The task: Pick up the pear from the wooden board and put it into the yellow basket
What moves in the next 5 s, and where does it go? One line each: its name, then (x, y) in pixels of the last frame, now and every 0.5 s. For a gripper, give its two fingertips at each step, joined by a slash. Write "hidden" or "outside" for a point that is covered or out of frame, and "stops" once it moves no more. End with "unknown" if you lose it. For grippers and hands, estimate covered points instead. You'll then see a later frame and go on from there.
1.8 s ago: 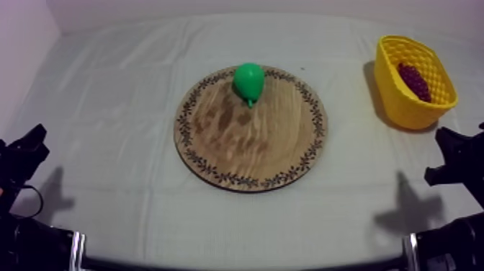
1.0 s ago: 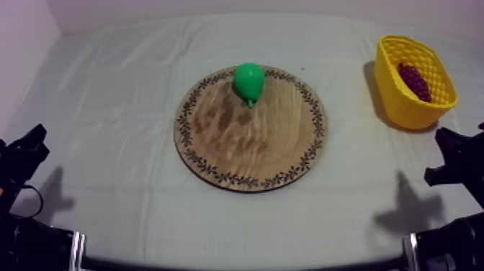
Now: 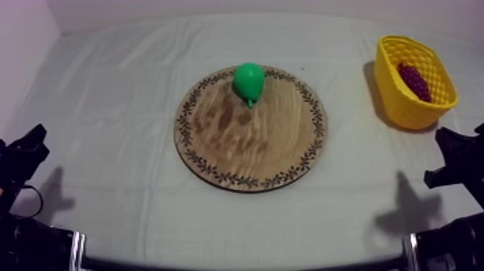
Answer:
robot's right gripper: (442, 135)/(443, 135) (445, 129)/(445, 129) (452, 88)/(453, 88) (412, 24)/(412, 24) outside outside (268, 19)/(269, 19) (264, 36)/(264, 36) (259, 39)/(266, 37) (244, 51)/(285, 36) (242, 57)/(286, 41)

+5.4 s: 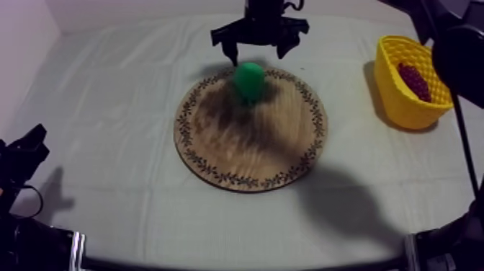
green toy pear: (249, 83) (249, 83) (249, 83) (254, 77) (293, 47) (344, 16) (393, 29) (435, 45) (427, 83) (417, 94) (416, 96)
robot's right gripper: (238, 63)/(280, 47) (232, 73)/(273, 57) (233, 85)/(271, 69) (241, 80)/(270, 68) (264, 49)/(294, 38) (329, 5)/outside outside (422, 38)/(448, 34) (413, 75)/(439, 71) (412, 64)/(446, 59) (422, 75)/(454, 69)

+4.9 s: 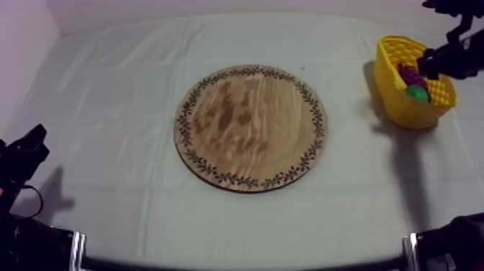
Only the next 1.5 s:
robot's right gripper: (421, 74)/(453, 68) (435, 99)/(464, 93) (440, 131)/(457, 126) (440, 135)/(441, 135)

